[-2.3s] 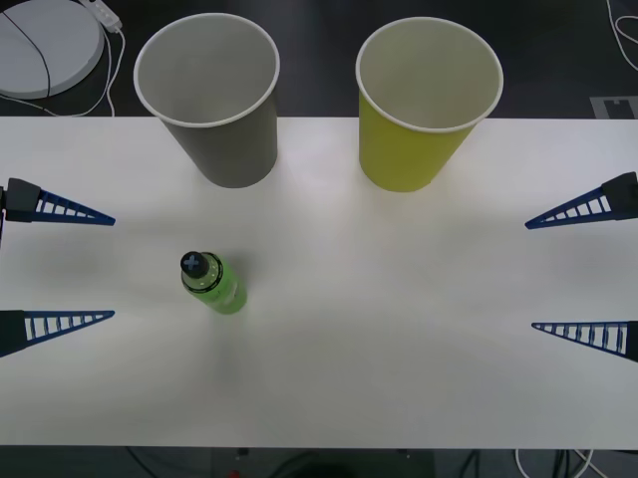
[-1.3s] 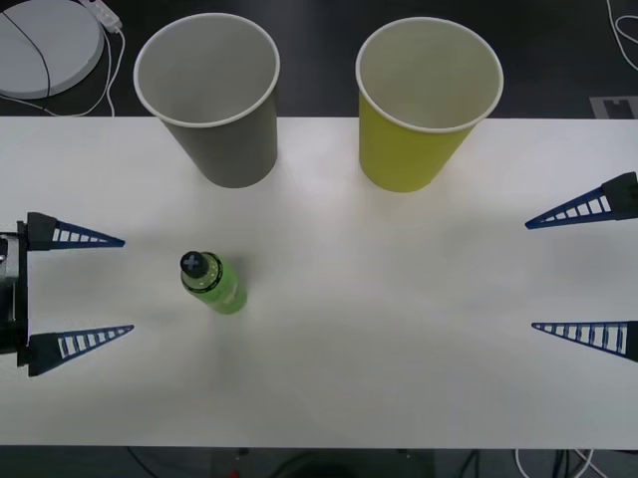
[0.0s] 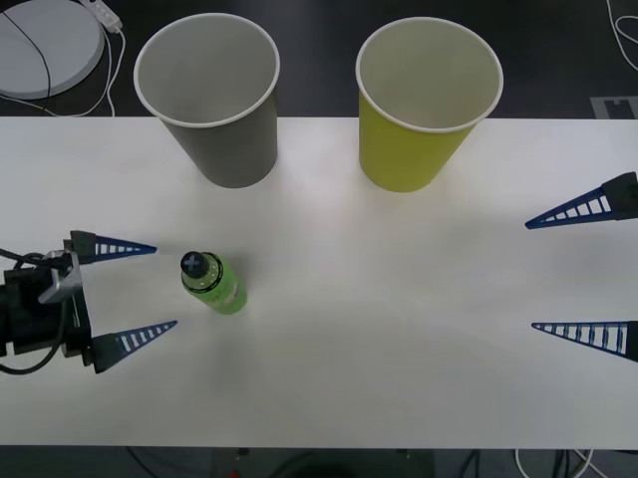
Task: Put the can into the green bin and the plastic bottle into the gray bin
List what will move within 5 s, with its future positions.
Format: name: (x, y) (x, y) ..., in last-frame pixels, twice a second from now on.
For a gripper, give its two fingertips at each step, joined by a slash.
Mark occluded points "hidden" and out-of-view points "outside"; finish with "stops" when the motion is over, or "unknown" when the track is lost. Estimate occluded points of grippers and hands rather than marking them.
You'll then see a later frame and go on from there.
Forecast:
green plastic bottle with black cap: (214, 284) (214, 284) (214, 284) (214, 284) (214, 284) (214, 284) (210, 282) (197, 278) (185, 274) (159, 268) (104, 254)
robot's left gripper: (173, 322)/(156, 254) (198, 315)/(177, 250) (214, 307)/(190, 245) (235, 301)/(208, 242) (246, 301)/(218, 244) (244, 300)/(219, 251) (235, 280)/(228, 266) (236, 275)/(229, 260) (222, 271)/(215, 256) (188, 265)/(182, 250) (139, 255)/(135, 239)

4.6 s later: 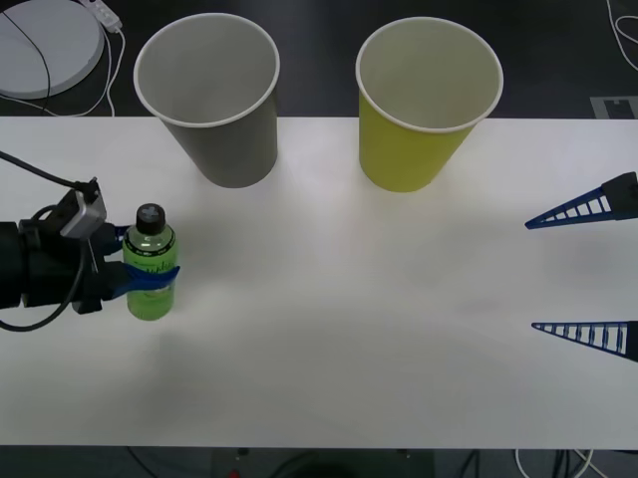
green plastic bottle with black cap: (151, 266) (93, 250) (44, 222) (20, 193) (22, 144) (24, 101) (40, 59) (78, 21) (124, 0) (155, 0) (181, 0)
robot's left gripper: (181, 264)/(175, 248) (127, 251)/(122, 235) (82, 226)/(78, 209) (57, 195)/(52, 179) (62, 152)/(56, 135) (63, 107)/(55, 91) (78, 71)/(70, 55) (122, 21)/(111, 6) outside outside outside

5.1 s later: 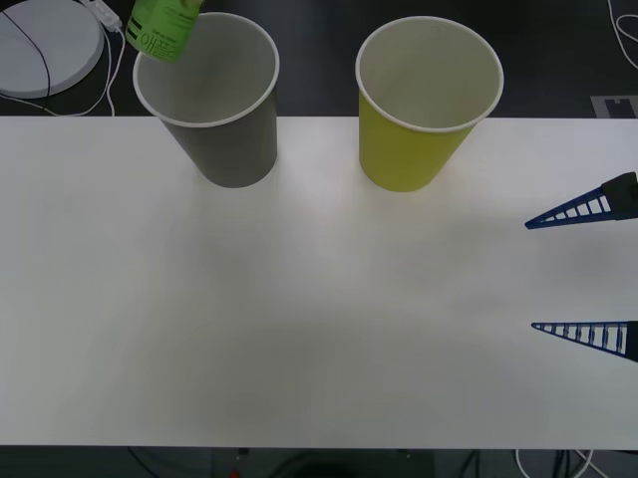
green plastic bottle with black cap: (184, 0) (198, 7) (200, 113) (201, 98) (210, 95) (213, 115) (216, 117) (220, 119) stops
robot's left gripper: outside outside outside (232, 18)/outside (197, 59)/(157, 14) (167, 98)/(134, 51) (166, 132)/(138, 83) (167, 184)/(142, 126) (163, 227)/(150, 159) (148, 273)/(146, 196) (125, 312)/(133, 230)

